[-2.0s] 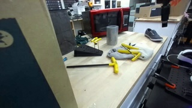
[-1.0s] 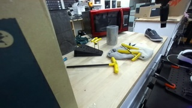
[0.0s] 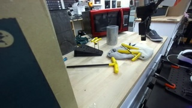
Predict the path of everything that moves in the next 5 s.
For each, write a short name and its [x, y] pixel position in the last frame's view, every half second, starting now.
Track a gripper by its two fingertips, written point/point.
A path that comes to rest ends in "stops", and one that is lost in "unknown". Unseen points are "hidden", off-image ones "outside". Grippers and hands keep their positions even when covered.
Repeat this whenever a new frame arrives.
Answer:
gripper: [146, 33]/[143, 40] [143, 40]/[137, 48] [142, 47]/[136, 56] [141, 47]/[135, 55] [138, 49]/[131, 57] [138, 51]/[131, 60] [136, 53]/[132, 58] [134, 53]/[132, 56] [132, 51]/[131, 52] [134, 51]/[133, 52] [138, 57]/[137, 59]

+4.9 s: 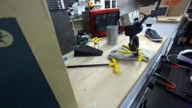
yellow T-handle hex key: [136, 55] [135, 60] [136, 61] [135, 61] [135, 61] [134, 61] [134, 60] [133, 53] [131, 38] [124, 28] [120, 22]
gripper: [136, 55]/[136, 56] [139, 57]/[138, 64] [138, 54]/[136, 64] [137, 56]/[132, 65] [139, 59]/[134, 66] [136, 62]/[134, 64] [135, 63]/[135, 64] [135, 56]/[135, 56] [133, 40]/[133, 40] [127, 30]/[126, 29] [124, 23]/[123, 22]

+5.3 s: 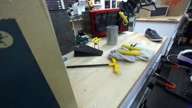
yellow T-handle hex key: [119, 20] [119, 21] [116, 21] [114, 21] [113, 21] [113, 21] [114, 23] [114, 24] [114, 27] [113, 32] [113, 32]
gripper: [122, 20]/[121, 19] [121, 20]/[121, 20] [118, 18]/[118, 17] [114, 20]/[113, 20] [113, 20]/[112, 19] [113, 19]/[112, 18] [113, 22]/[113, 21] [116, 23]/[115, 22] [118, 25]/[114, 21] [119, 21]/[111, 15] [127, 16]/[115, 12]

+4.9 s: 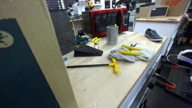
gripper: [125, 16]/[114, 12] [136, 14]/[124, 13] [140, 11]/[132, 15] [143, 11]/[135, 15] [143, 11]/[135, 15] [141, 13]/[131, 16] [132, 17]/[121, 19] [125, 18]/[115, 19] [122, 22]/[112, 23] [121, 25]/[114, 26] [118, 26]/[115, 26]

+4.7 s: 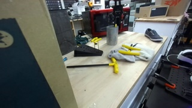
yellow T-handle hex key: [113, 32] [113, 32] [113, 29] [112, 19] [111, 9] [107, 11] [104, 20] [101, 27] [97, 29] [92, 29] [89, 31]
gripper: [120, 26]/[115, 26] [117, 26]/[115, 26] [116, 22]/[115, 22] [117, 15]/[115, 15] [114, 4]/[111, 4] [111, 6]/[109, 6] [108, 15]/[106, 15] [104, 23]/[102, 23] [101, 25]/[99, 25] [95, 25]/[93, 25] [93, 27]/[91, 27]

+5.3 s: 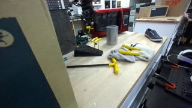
yellow T-handle hex key: [88, 33] [86, 34] [86, 37] [87, 39] [91, 38] [95, 38] [96, 39] [96, 40] [95, 40] [94, 40] [93, 40]
gripper: [91, 29]/[89, 29] [89, 29]/[87, 29] [89, 31]/[87, 32] [90, 34]/[88, 35] [93, 33]/[92, 34] [97, 33]/[95, 34] [97, 34]/[96, 34] [97, 35]/[96, 36] [97, 35]/[95, 35] [96, 35]/[94, 36] [95, 35]/[93, 35]

